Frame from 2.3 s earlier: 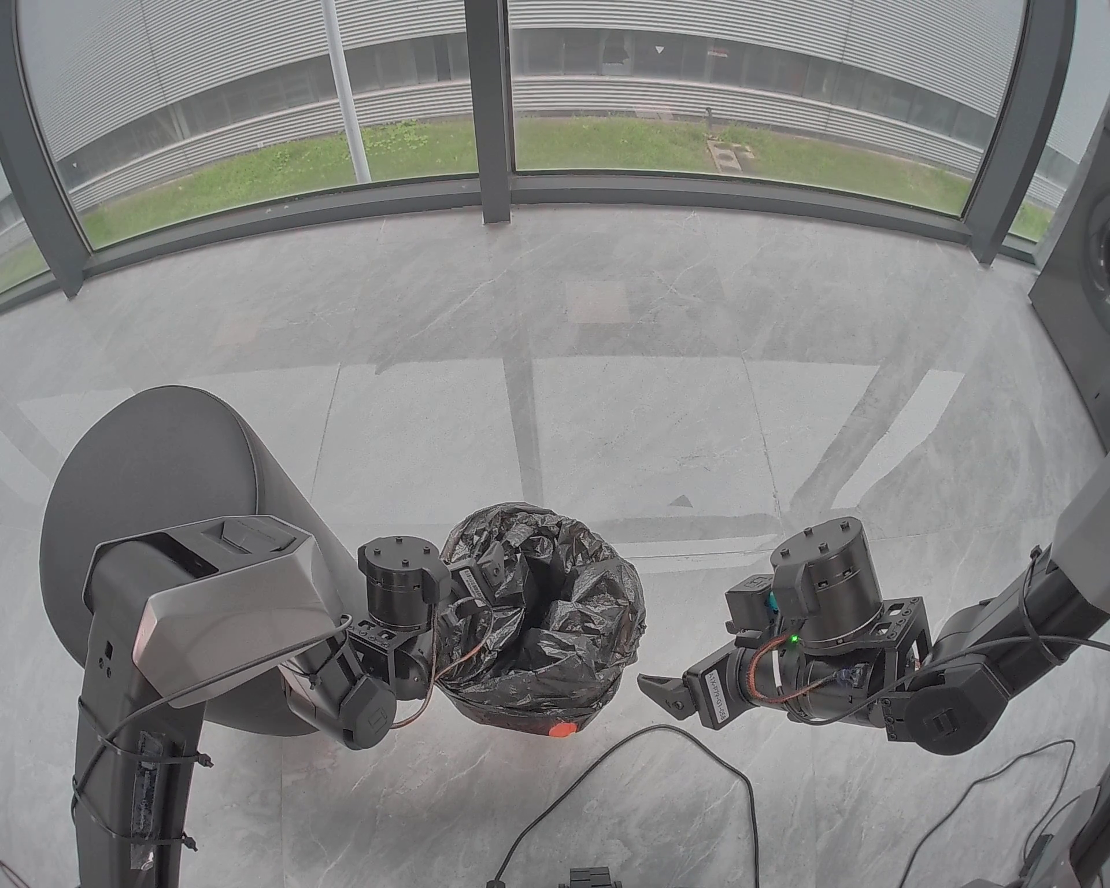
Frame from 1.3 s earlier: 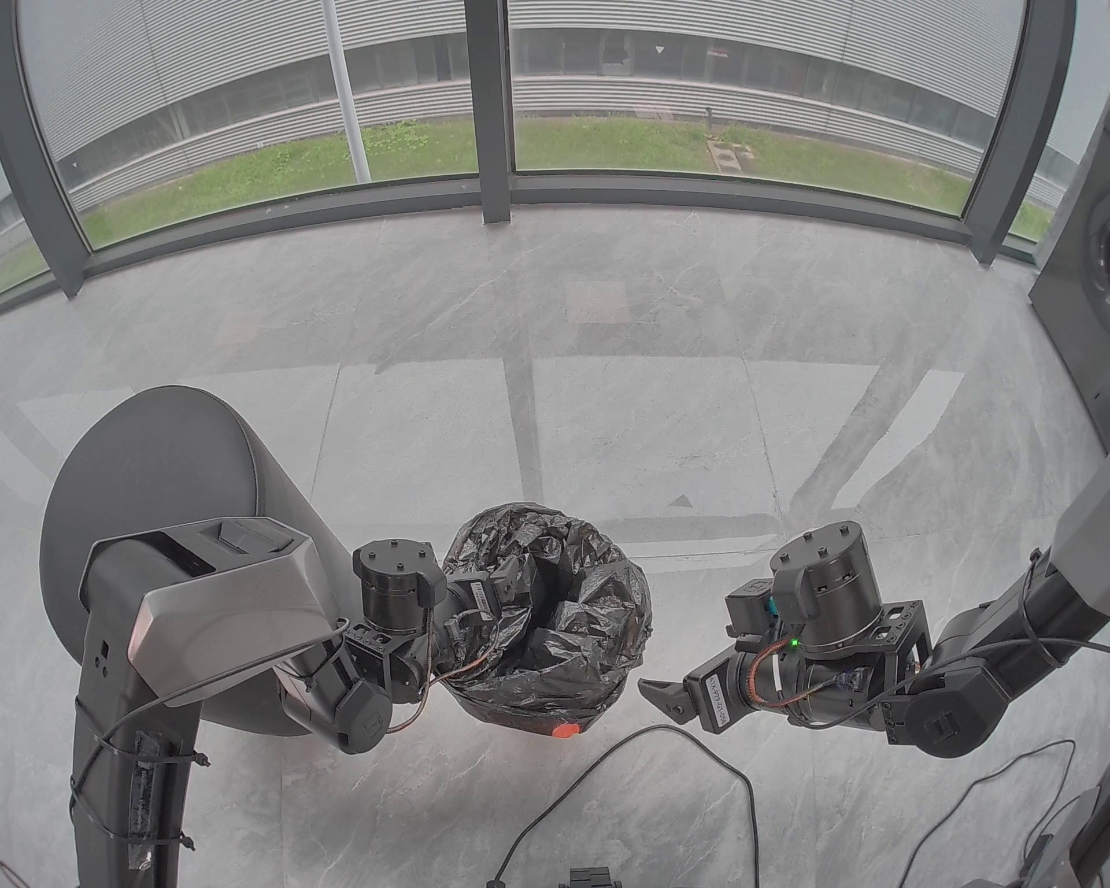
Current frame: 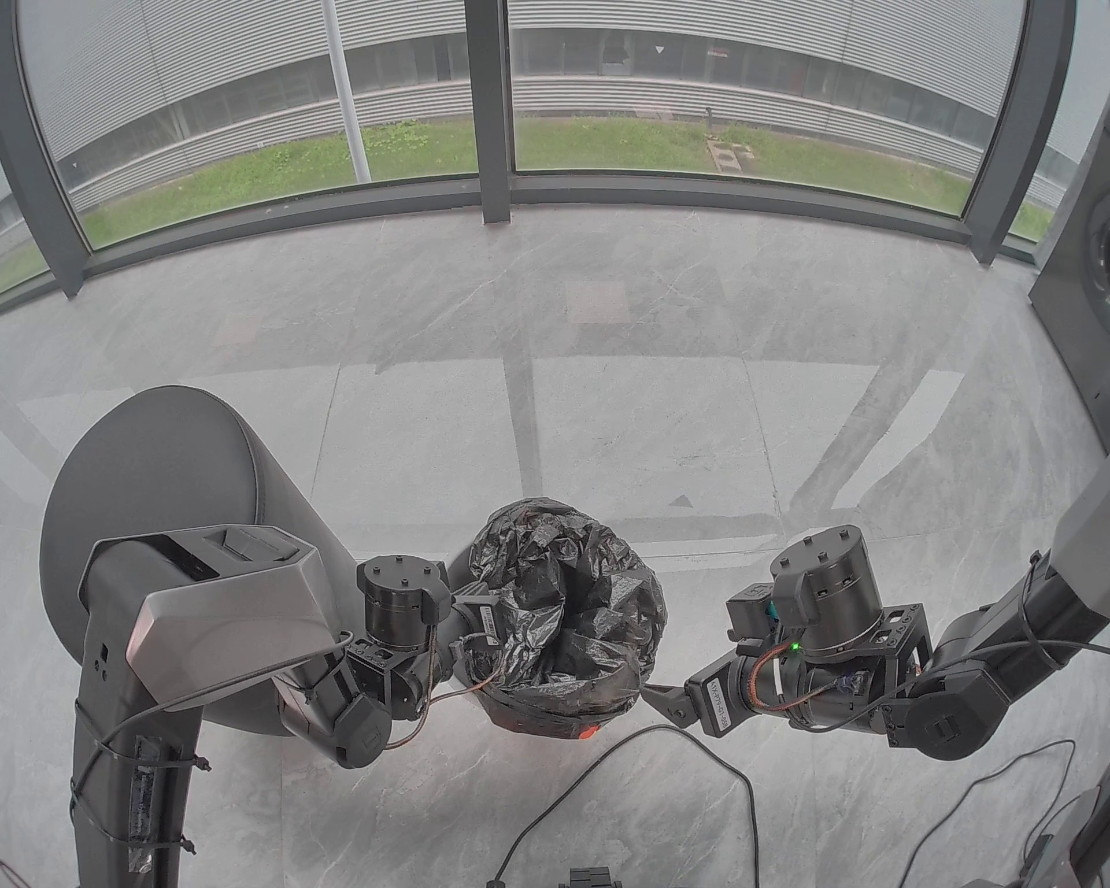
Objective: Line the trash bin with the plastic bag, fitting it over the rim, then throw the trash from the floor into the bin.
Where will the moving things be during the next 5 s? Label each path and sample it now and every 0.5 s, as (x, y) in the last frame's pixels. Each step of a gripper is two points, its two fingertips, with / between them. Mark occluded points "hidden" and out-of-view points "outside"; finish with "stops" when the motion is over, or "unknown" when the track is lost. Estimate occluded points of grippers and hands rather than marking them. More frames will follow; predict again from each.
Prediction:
black plastic trash bag: (565, 609) (559, 610) (553, 610) (553, 610) (554, 610) (555, 610) (555, 610) (554, 610) (553, 609) (539, 611) (523, 615)
round trash bin with red tab: (553, 626) (552, 626) (552, 626) (552, 626) (552, 626) (552, 626) (550, 626) (548, 626) (545, 626) (535, 626) (529, 626)
robot's left gripper: (483, 585)/(487, 585) (467, 571)/(471, 571) (429, 559)/(433, 559) (466, 571)/(482, 571) (444, 580)/(523, 579) (448, 582)/(526, 582) (447, 580)/(523, 579) (486, 575)/(490, 575) (476, 561)/(480, 561) (437, 570)/(441, 570) (413, 585)/(417, 584)

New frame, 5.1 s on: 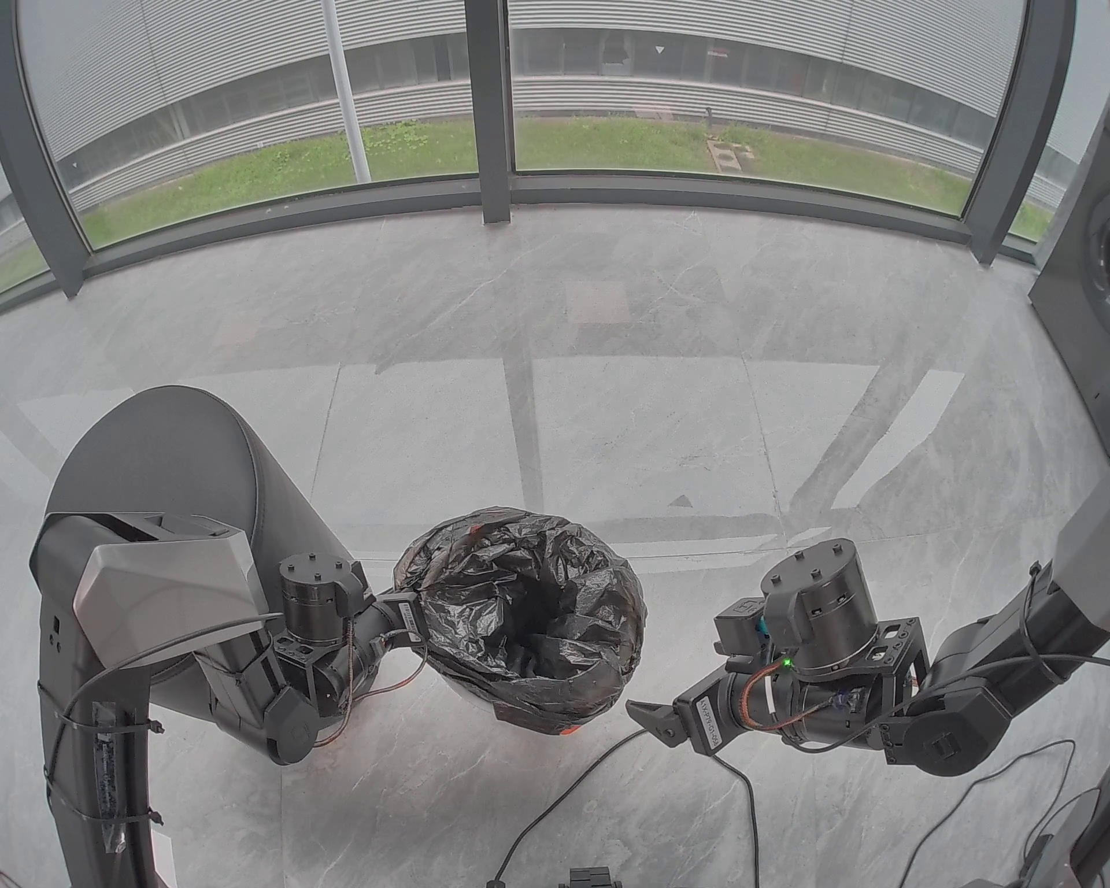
black plastic trash bag: (520, 616) (520, 617) (525, 617) (545, 617) stops
round trash bin with red tab: (527, 626) (527, 626) (532, 626) (548, 626) stops
robot's left gripper: (408, 587)/(412, 586) (409, 602)/(413, 602) (404, 611)/(418, 610) (371, 628)/(444, 623) (377, 646)/(451, 644) (388, 652)/(461, 651) (380, 634)/(454, 632) (386, 634)/(463, 635) (421, 687)/(505, 701) (433, 684)/(517, 697) (438, 680)/(519, 690)
robot's right gripper: (631, 697)/(715, 643) (622, 705)/(706, 648) (622, 707)/(706, 650) (622, 708)/(706, 651) (618, 712)/(702, 655) stops

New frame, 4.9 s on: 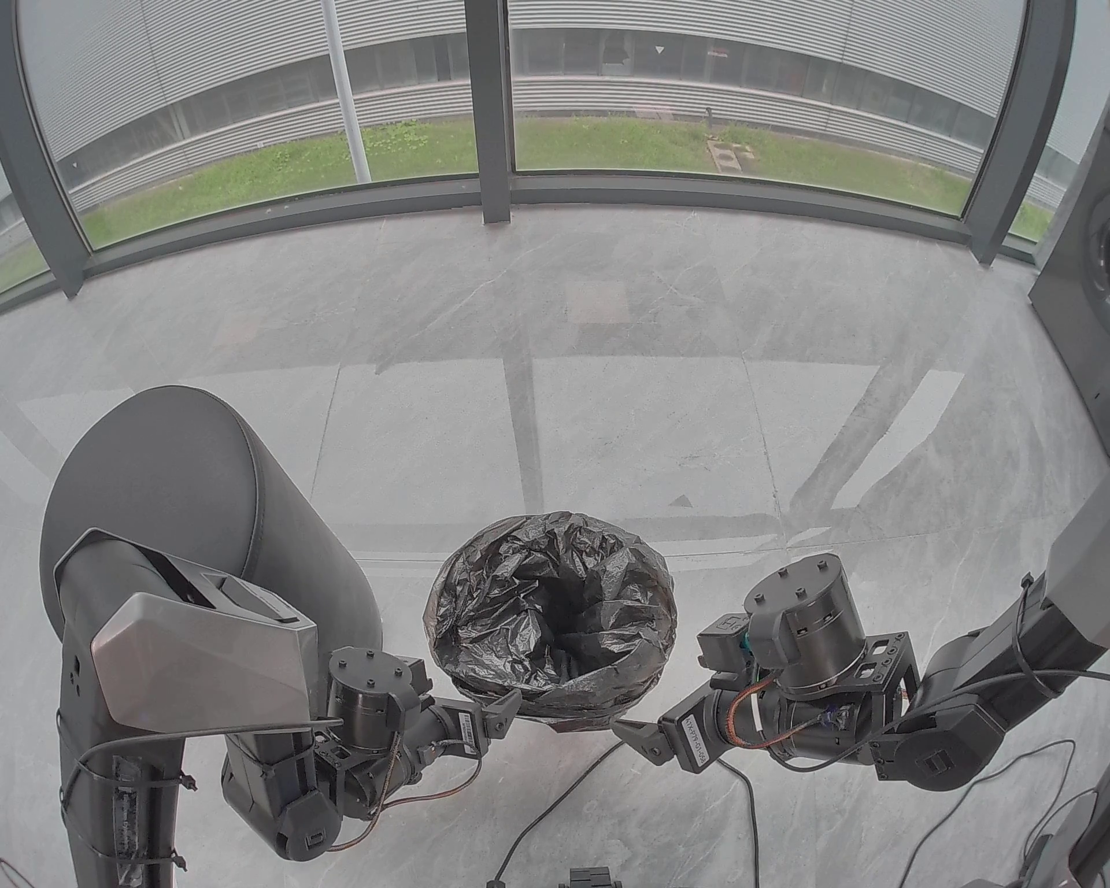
robot's left gripper: (435, 683)/(517, 694) (443, 679)/(523, 688) (440, 703)/(519, 713) (431, 699)/(512, 709) (441, 643)/(524, 648) (444, 539)/(506, 497) (429, 529)/(475, 467) (449, 564)/(492, 491) (451, 563)/(498, 496) (454, 567)/(500, 503) (453, 575)/(498, 512)
robot's right gripper: (616, 714)/(700, 656) (616, 715)/(700, 656) (615, 716)/(700, 657) (616, 716)/(700, 657) (616, 714)/(700, 655) (642, 712)/(728, 654) (690, 701)/(774, 645) (729, 700)/(811, 645) (786, 703)/(863, 652) (798, 691)/(874, 643) (796, 695)/(872, 647)

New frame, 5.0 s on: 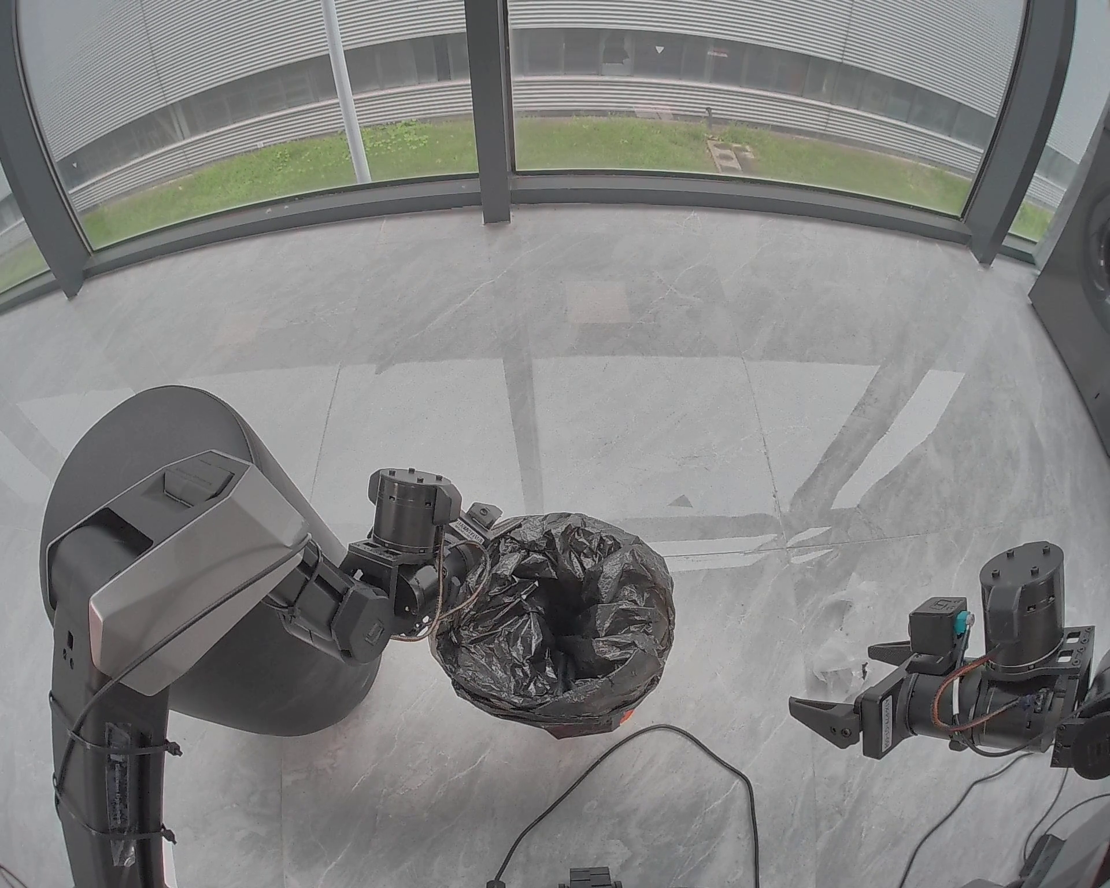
robot's left gripper: (453, 575)/(498, 512) (453, 586)/(494, 522) (434, 579)/(474, 512) (435, 555)/(474, 484) (461, 555)/(510, 480) (501, 604)/(563, 531) (570, 633)/(635, 571) (549, 620)/(614, 558) (543, 574)/(620, 517) (580, 568)/(583, 566) (605, 614)/(609, 612)
robot's right gripper: (796, 695)/(872, 647) (798, 694)/(874, 646) (797, 694)/(873, 647) (805, 686)/(881, 643) (856, 648)/(928, 615) (866, 641)/(932, 612) (849, 648)/(916, 616) (839, 653)/(906, 617) (841, 660)/(909, 623) stops

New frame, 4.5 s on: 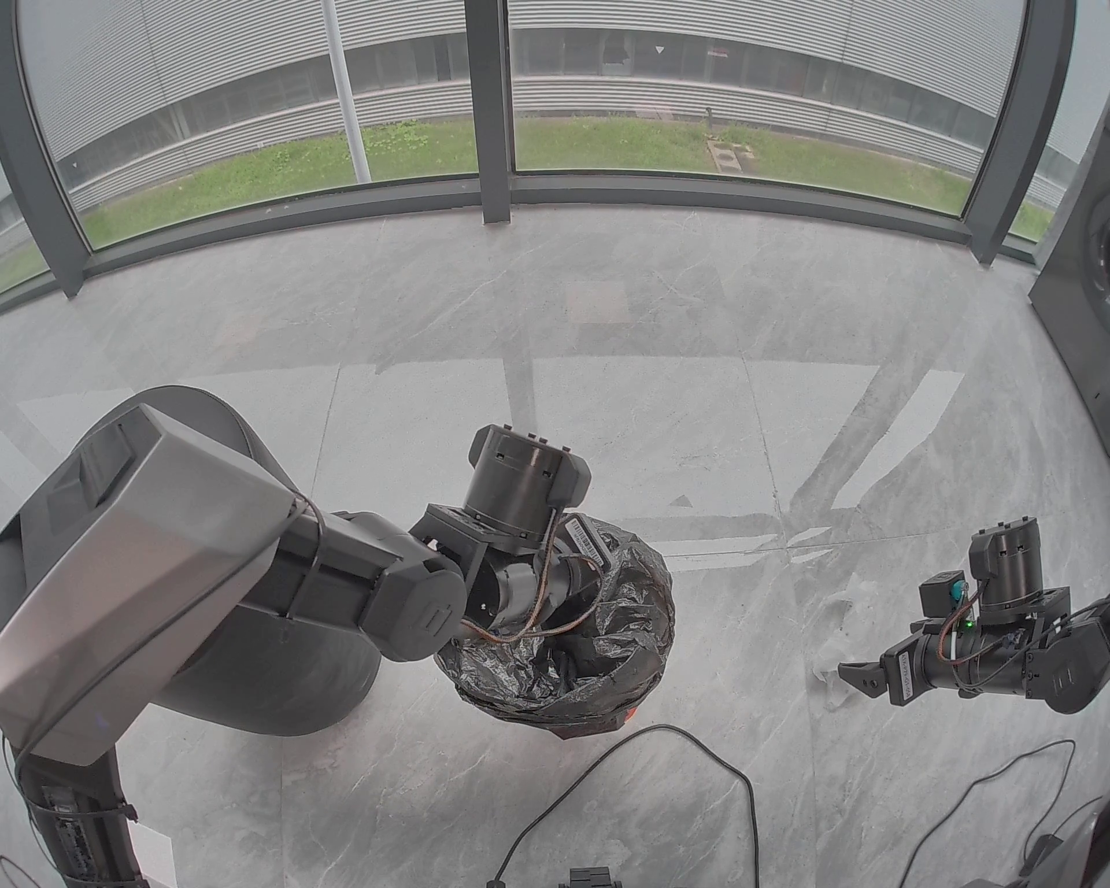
robot's left gripper: (580, 568)/(583, 566) (605, 614)/(609, 612) (602, 629)/(605, 627) (601, 619)/(604, 617) (588, 593)/(591, 591) (588, 611)/(591, 609) (572, 615)/(575, 613) (540, 626)/(543, 624) (497, 562)/(500, 559) (474, 552)/(477, 550) (483, 561)/(486, 559)
robot's right gripper: (844, 661)/(913, 624) (846, 663)/(914, 625) (843, 663)/(911, 625) (842, 663)/(910, 625) (842, 663)/(910, 625) (842, 663)/(910, 625) (839, 645)/(907, 609) (846, 614)/(912, 586) (856, 612)/(917, 591) (860, 606)/(915, 591) (867, 616)/(920, 604)

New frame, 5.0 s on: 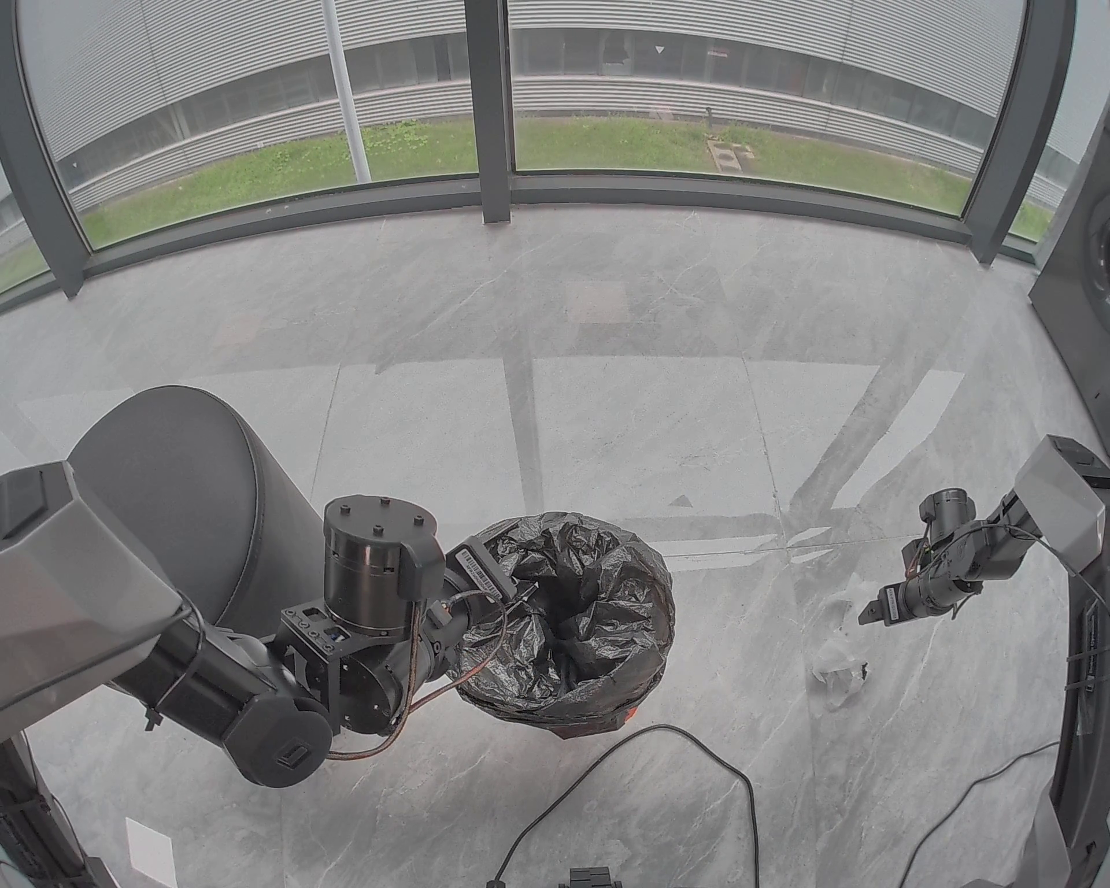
crumpled clear plastic trash: (838, 650) (838, 650) (838, 650) (838, 650) (831, 644) (821, 634) stops
robot's left gripper: (483, 561)/(486, 559) (487, 579)/(490, 578) (495, 602)/(498, 601) (498, 618)/(501, 617) (502, 611)/(505, 609) (525, 614)/(529, 613) (548, 634)/(552, 634) (544, 649)/(547, 648) (554, 663)/(558, 662) (563, 678)/(566, 677) (562, 686)/(566, 685)
robot's right gripper: (867, 616)/(920, 604) (862, 629)/(914, 619) (853, 602)/(904, 593) (838, 633)/(889, 623) (821, 693)/(870, 683) (845, 717)/(848, 716) (870, 660)/(873, 660) (861, 553)/(909, 544) (837, 555)/(891, 534) (828, 612)/(879, 587) (827, 618)/(877, 593)

